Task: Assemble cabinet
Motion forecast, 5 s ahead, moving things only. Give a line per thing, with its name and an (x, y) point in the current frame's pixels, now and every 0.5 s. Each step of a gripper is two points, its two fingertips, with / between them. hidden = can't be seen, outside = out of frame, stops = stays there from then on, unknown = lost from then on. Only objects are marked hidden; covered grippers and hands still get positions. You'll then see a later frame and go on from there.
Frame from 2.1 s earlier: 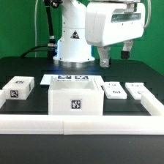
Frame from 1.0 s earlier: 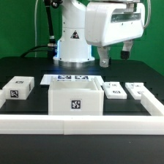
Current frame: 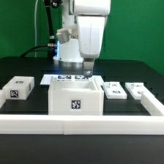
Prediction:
white cabinet body: (76, 97) (76, 97) (76, 97) (76, 97) (76, 97) (75, 96) (74, 95) (80, 98) (95, 102) (105, 104) (118, 105)
gripper: (90, 74)/(89, 67) (84, 78)/(81, 69) (82, 81)/(79, 72) (82, 85)/(80, 75) (83, 91)/(81, 80) (82, 87)/(81, 84) (82, 85)/(82, 85) (83, 86)/(83, 86) (105, 92)/(104, 92) (106, 93)/(106, 92) (121, 96)/(121, 95)

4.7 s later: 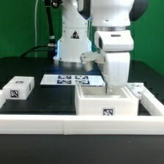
white cabinet body: (106, 104) (126, 105) (128, 105) (130, 105) stops
gripper: (109, 94)/(109, 93) (128, 96)/(127, 95) (132, 96)/(131, 95) (135, 101)/(128, 91) (134, 99)/(128, 88) (135, 79)/(130, 71) (135, 80)/(131, 73) (142, 88)/(136, 80) (141, 92)/(137, 86) (139, 90)/(138, 89) (139, 89)/(138, 89)

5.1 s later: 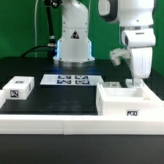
white cabinet body: (130, 105) (130, 105) (130, 105) (130, 105) (130, 105) (130, 105) (130, 105) (128, 105) (127, 105) stops
white cabinet door: (138, 87) (129, 76) (129, 77) (128, 78) (128, 79) (131, 81) (131, 82) (134, 87) (136, 92) (137, 93) (137, 94)
gripper: (138, 87)/(137, 87) (128, 73)/(127, 72) (127, 74)/(127, 73) (127, 75)/(126, 75) (126, 76)/(126, 75) (129, 78)/(129, 78) (129, 79)/(129, 78) (132, 84)/(131, 83) (133, 89)/(133, 88) (134, 90)/(134, 89) (133, 92)/(133, 89)

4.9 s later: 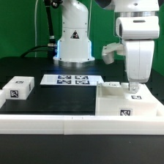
white cabinet door: (115, 90) (115, 90) (115, 90) (115, 90) (115, 90) (115, 90) (115, 90) (114, 87) (112, 84) (111, 81) (109, 79)
gripper: (133, 91)/(133, 90) (135, 95)/(132, 86) (132, 84)/(129, 75) (121, 68)/(120, 62) (121, 72)/(118, 66) (116, 81)/(113, 73) (115, 89)/(112, 80) (114, 89)/(112, 84) (113, 87)/(113, 86) (111, 79)/(110, 78) (107, 71)/(107, 70)

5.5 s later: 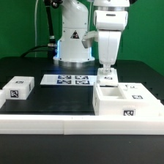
white cabinet body: (126, 105) (126, 105) (127, 105) (127, 105) (127, 105) (127, 105) (128, 105) (130, 106) stops
white cabinet door: (136, 94) (137, 94) (137, 94) (137, 94) (138, 94) (138, 94) (139, 94) (141, 94) stops
white cabinet door: (108, 77) (107, 77) (107, 78) (106, 80) (107, 81) (108, 83) (110, 85) (116, 91) (118, 94) stops
gripper: (106, 72)/(106, 71) (106, 72)/(106, 72) (106, 73)/(106, 73) (104, 75)/(104, 74) (103, 76)/(103, 75) (105, 78)/(105, 78) (106, 79)/(105, 78) (113, 87)/(113, 86) (115, 90)/(114, 89) (116, 93)/(112, 86) (117, 95)/(112, 84)

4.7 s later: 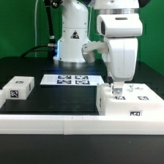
gripper: (117, 94)/(112, 85) (114, 85)/(112, 76) (112, 80)/(119, 73) (106, 79)/(122, 74) (101, 80)/(127, 75) (104, 80)/(135, 77) (102, 82)/(134, 80) (108, 88)/(139, 87) (104, 91)/(135, 90) (102, 95)/(132, 94) (99, 99)/(130, 99)

